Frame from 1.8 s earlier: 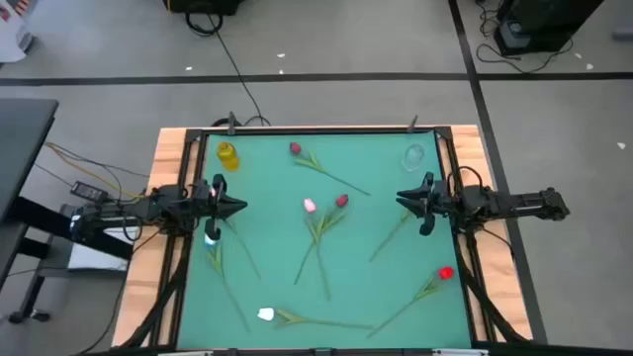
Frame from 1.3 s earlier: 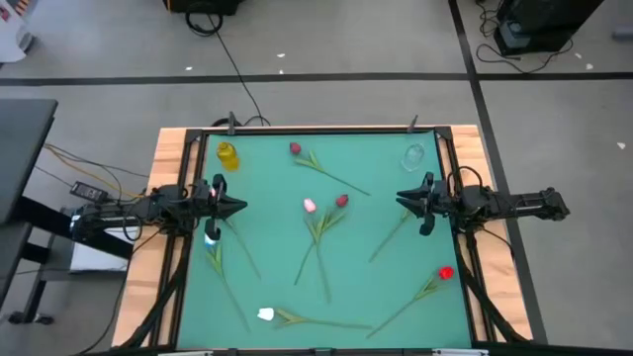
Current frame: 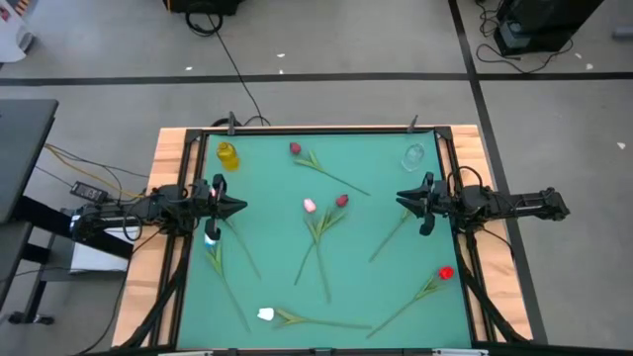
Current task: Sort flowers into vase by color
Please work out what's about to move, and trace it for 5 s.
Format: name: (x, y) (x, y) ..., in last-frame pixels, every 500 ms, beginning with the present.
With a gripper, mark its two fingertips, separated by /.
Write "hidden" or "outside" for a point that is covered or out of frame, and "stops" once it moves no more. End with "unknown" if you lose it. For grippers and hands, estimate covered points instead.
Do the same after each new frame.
robot's left gripper: (247, 205)/(247, 206) (247, 205)/(247, 206) (247, 203)/(247, 205) (244, 199)/(243, 200) (242, 194)/(241, 195) (241, 182)/(240, 183) (246, 189)/(246, 189) (249, 194)/(249, 193) (263, 206)/(264, 206) (285, 206)/(291, 206) (251, 221)/(257, 222)
robot's right gripper: (396, 199)/(397, 194) (396, 200)/(397, 194) (396, 199)/(397, 194) (396, 200)/(397, 194) (397, 197)/(397, 191) (415, 169)/(413, 167) (415, 168)/(412, 167) (411, 172)/(408, 172) (396, 191)/(396, 192) (391, 194)/(390, 195) (381, 205)/(382, 207)

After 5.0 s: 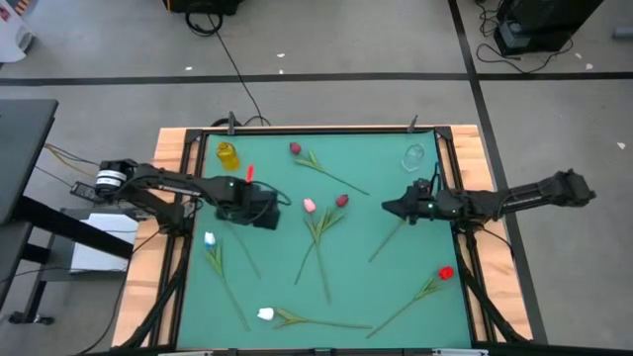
pink tulip: (233, 231) (233, 231) (233, 231) (239, 229) (244, 226) (248, 222) (263, 214) (288, 183) (329, 165) (339, 167) (343, 159)
robot's left gripper: (251, 221)/(257, 222) (223, 236)/(230, 235) (229, 235)/(235, 233) (237, 236)/(243, 233) (232, 221)/(243, 214) (234, 216)/(238, 214) (259, 206)/(260, 205) (296, 172)/(296, 172) (332, 168)/(332, 169) (348, 165)/(348, 166) (345, 154)/(345, 155)
robot's right gripper: (381, 205)/(382, 207) (379, 212)/(381, 214) (379, 216)/(381, 218) (380, 218)/(382, 220) (381, 218)/(383, 220) (381, 218)/(383, 220) (379, 205)/(380, 207) (378, 185)/(378, 186) (360, 162)/(362, 158) (348, 157)/(353, 147) (360, 151)/(363, 141)

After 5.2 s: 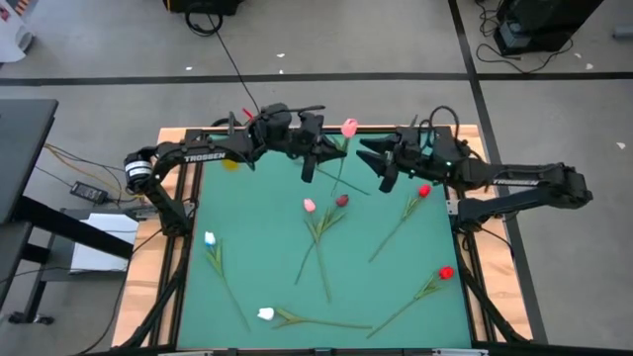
pink tulip: (343, 153) (344, 157) (354, 149) (379, 134) (415, 114) (431, 106) (433, 107) (429, 114) (422, 118) stops
robot's left gripper: (347, 155)/(347, 156) (348, 157)/(348, 158) (347, 154)/(346, 159) (317, 131)/(317, 144) (295, 149)/(295, 158) (295, 149)/(296, 158) (295, 147)/(296, 157) (291, 143)/(294, 151) (284, 166)/(289, 174) (290, 198)/(298, 203) (309, 221)/(317, 222)
robot's right gripper: (356, 152)/(359, 141) (342, 159)/(343, 149) (342, 148)/(342, 147) (383, 126)/(384, 125) (423, 96)/(424, 96) (429, 92)/(430, 91) (435, 96)/(436, 95) (424, 115)/(432, 114) (419, 153)/(433, 156) (406, 178)/(417, 180) (395, 202)/(407, 200)

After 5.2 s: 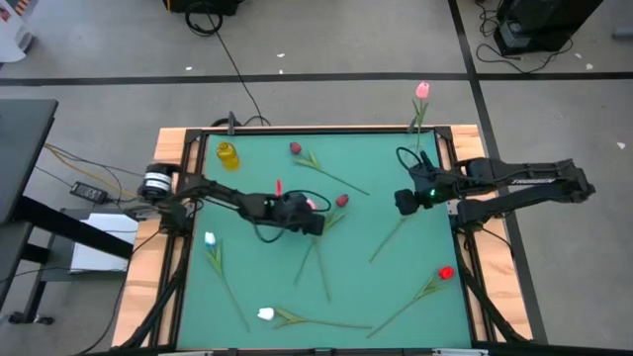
pink tulip: (318, 245) (313, 243) (313, 241) (333, 203) (342, 193) (351, 184) (391, 157) (435, 134) (455, 120) (450, 109) (438, 102)
robot's left gripper: (309, 221)/(317, 223) (313, 216)/(319, 217) (314, 214)/(314, 214) (339, 181)/(340, 181) (347, 164)/(347, 164) (347, 165)/(348, 165) (333, 160)/(337, 165) (319, 156)/(324, 162) (307, 156)/(313, 162) (306, 155)/(311, 162) (304, 151)/(309, 158)
robot's right gripper: (396, 206)/(407, 203) (401, 215)/(411, 210) (401, 212)/(410, 208) (371, 202)/(376, 196) (350, 196)/(356, 186) (345, 185)/(348, 182) (383, 154)/(384, 153) (442, 126)/(444, 126) (456, 114)/(457, 114) (453, 103)/(454, 104) (439, 98)/(441, 98)

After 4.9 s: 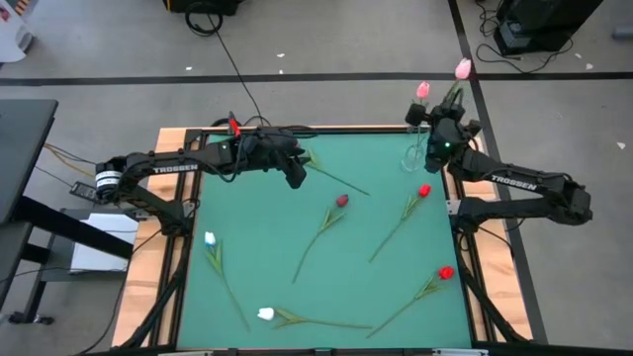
pink tulip: (444, 102) (433, 115) (435, 124) (436, 121) (428, 127) (419, 134) (415, 137) stops
red tulip: (402, 221) (402, 221) (402, 221) (402, 221) (402, 221) (402, 221) (402, 221) (402, 221) (400, 219) (407, 217) (426, 178)
robot's left gripper: (304, 151)/(309, 159) (304, 151)/(309, 158) (304, 152)/(310, 158) (308, 160)/(314, 167) (311, 169)/(316, 176) (307, 172)/(313, 179) (307, 170)/(312, 177) (303, 165)/(308, 172) (301, 160)/(306, 167) stops
robot's right gripper: (444, 98)/(446, 98) (434, 102)/(442, 103) (431, 103)/(442, 103) (447, 95)/(459, 95) (422, 113)/(432, 112) (411, 149)/(426, 152) (414, 189)/(429, 193) (408, 210)/(419, 215) (405, 208)/(414, 213) (408, 208)/(409, 208) (429, 176)/(430, 176)

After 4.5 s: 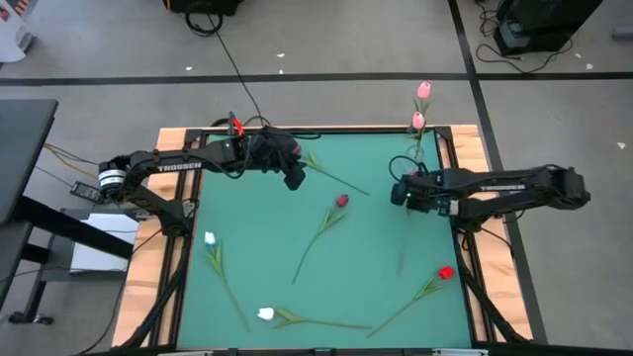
red tulip: (408, 217) (428, 176) (448, 135) (447, 111) (438, 104) (426, 115) (423, 120) stops
robot's left gripper: (300, 158)/(306, 165) (301, 160)/(307, 166) (302, 161)/(308, 167) (302, 161)/(308, 167) (302, 161)/(308, 167) (302, 160)/(308, 166) (302, 159)/(307, 165) (304, 162)/(310, 168) (340, 202)/(344, 209) (341, 222)/(345, 230) (340, 236)/(342, 245)
robot's right gripper: (409, 206)/(410, 207) (431, 173)/(431, 173) (452, 128)/(453, 128) (451, 96)/(452, 96) (437, 96)/(438, 96) (423, 108)/(431, 108) (422, 141)/(434, 144) (410, 178)/(421, 180) (407, 214)/(415, 212) (417, 263)/(421, 254) (425, 309)/(422, 295)

